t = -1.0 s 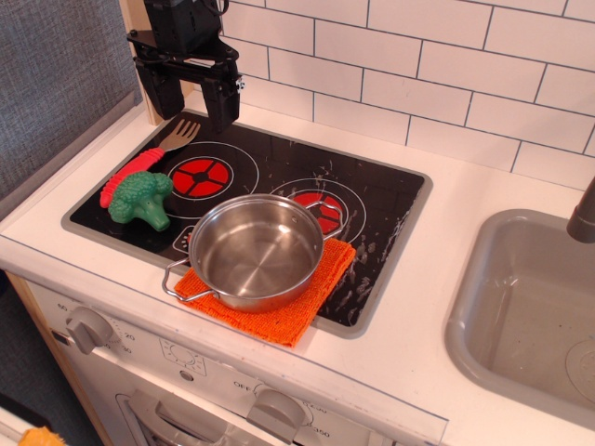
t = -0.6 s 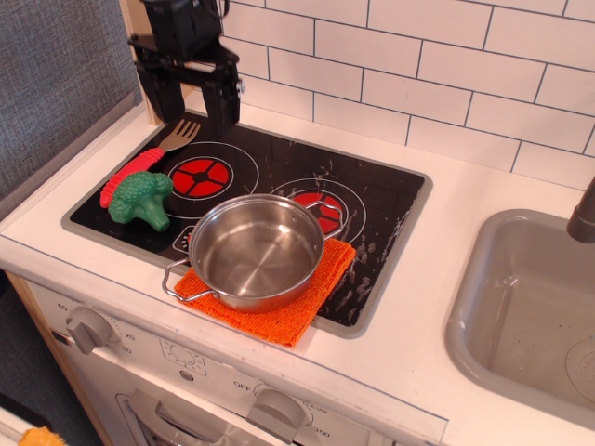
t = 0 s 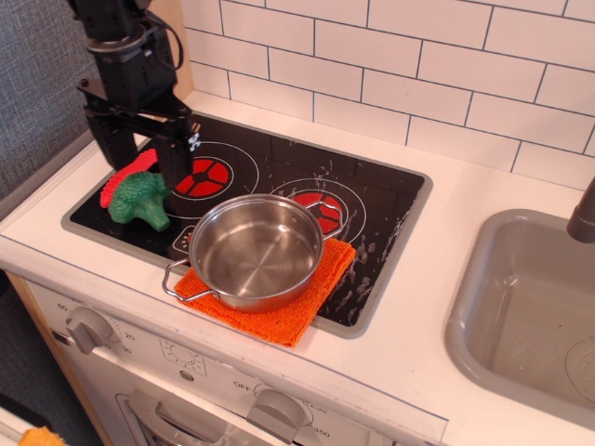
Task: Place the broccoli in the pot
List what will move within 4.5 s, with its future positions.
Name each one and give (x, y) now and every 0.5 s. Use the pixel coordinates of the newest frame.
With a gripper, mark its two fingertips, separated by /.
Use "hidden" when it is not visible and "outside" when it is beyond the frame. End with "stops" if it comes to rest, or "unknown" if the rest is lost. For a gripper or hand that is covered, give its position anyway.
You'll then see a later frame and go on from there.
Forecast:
green toy broccoli: (141, 200) (142, 200) (144, 199) (146, 198) (149, 195) (194, 142) (258, 138) (260, 202) (238, 266) (245, 270)
black robot gripper: (123, 166)/(177, 184) (108, 171)/(162, 192) (111, 181)/(161, 199) (115, 191)/(159, 206) (117, 191)/(160, 205) (162, 136)/(202, 150) (227, 130)/(266, 147) (233, 184)/(274, 204) (233, 202)/(288, 226) (190, 137)/(250, 152)

